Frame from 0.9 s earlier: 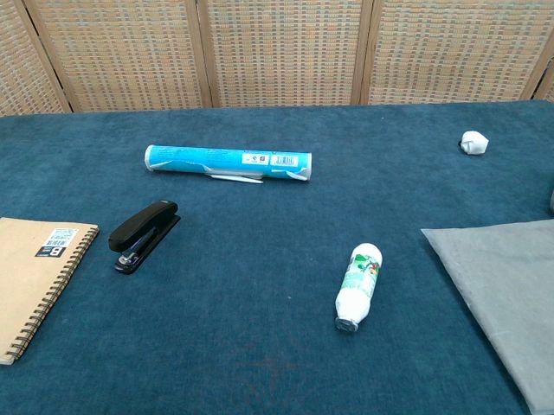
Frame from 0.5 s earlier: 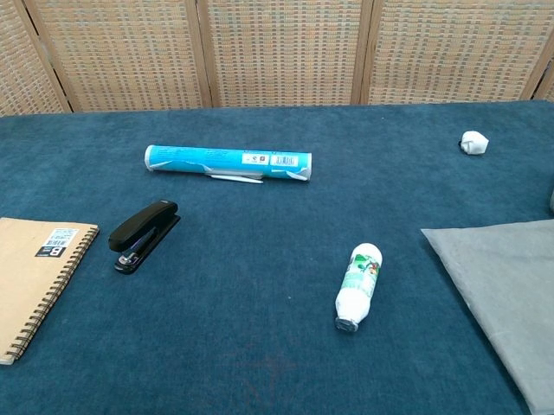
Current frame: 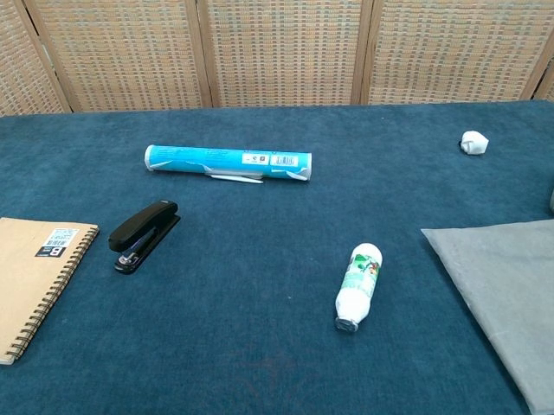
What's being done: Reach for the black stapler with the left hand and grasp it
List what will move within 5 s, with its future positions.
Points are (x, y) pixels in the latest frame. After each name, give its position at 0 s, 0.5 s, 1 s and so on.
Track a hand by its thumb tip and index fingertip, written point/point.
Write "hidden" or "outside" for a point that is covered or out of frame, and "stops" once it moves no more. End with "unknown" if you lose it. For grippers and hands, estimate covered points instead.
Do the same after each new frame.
black stapler: (145, 236) (145, 236) (145, 236) (145, 236) (145, 236) (145, 236) (149, 228) (132, 214) (70, 221) (2, 261) (0, 285)
left robot hand: outside outside (23, 196)/(101, 126) (71, 230)/(151, 171) (96, 239)/(172, 185) (110, 246)/(180, 206) (131, 236)/(170, 215) (121, 217)/(142, 202) (59, 222)/(74, 210) (0, 255)/(1, 247) (0, 274)/(4, 261)

